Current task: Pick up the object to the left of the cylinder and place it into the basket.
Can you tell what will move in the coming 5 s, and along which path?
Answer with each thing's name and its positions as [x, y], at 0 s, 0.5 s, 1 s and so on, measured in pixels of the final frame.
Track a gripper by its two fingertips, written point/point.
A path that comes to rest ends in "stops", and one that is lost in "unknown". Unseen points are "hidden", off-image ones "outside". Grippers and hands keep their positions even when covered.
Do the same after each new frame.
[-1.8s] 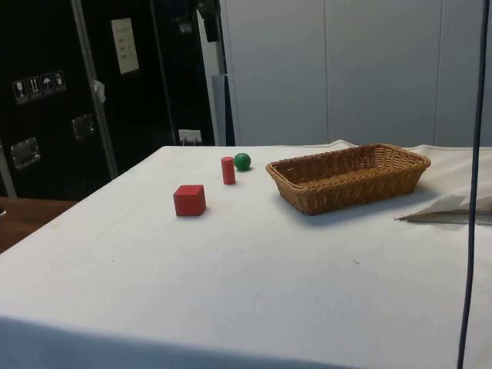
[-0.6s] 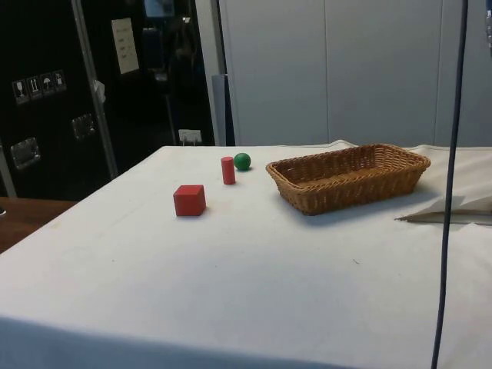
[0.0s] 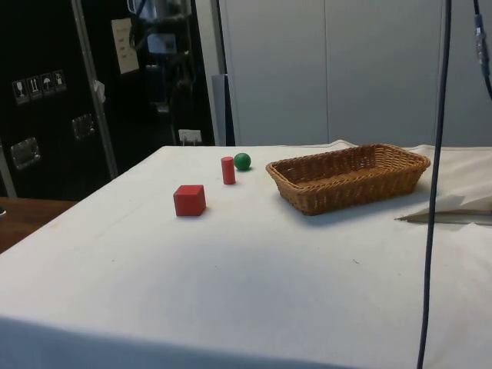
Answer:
red cube: [190, 201] [190, 201] [190, 201] [190, 201] [190, 201] [190, 201] [190, 200] [189, 199] [198, 191] [211, 182] [225, 172]
robot gripper: [165, 121]/[184, 108] [168, 138]/[186, 123] [172, 155]/[188, 138] [176, 173]/[190, 154] [179, 190]/[192, 170] [181, 203]/[193, 181] [182, 209]/[191, 191] [183, 209]/[190, 196] [192, 201]/[198, 189] [206, 191]/[211, 180] [222, 181]/[225, 171]

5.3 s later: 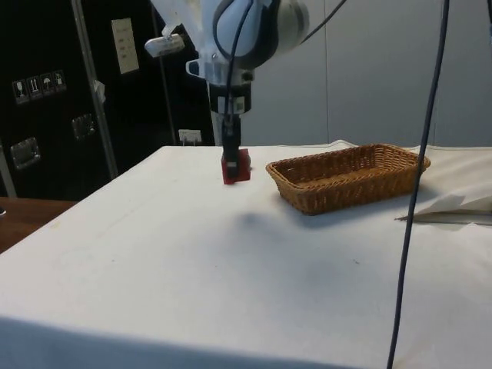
red cube: [236, 165] [255, 155] [276, 151] [291, 151] [307, 149] [322, 148] [333, 151] [343, 156] [354, 160] [347, 171] [347, 171]
robot gripper: [233, 175]/[235, 165] [254, 165]/[254, 155] [275, 158]/[273, 149] [291, 158]/[287, 148] [308, 157]/[302, 148] [324, 156]/[317, 146] [336, 159]/[328, 149] [347, 164]/[338, 153] [357, 168]/[348, 158] [358, 167]/[338, 150] [345, 160]/[325, 143]

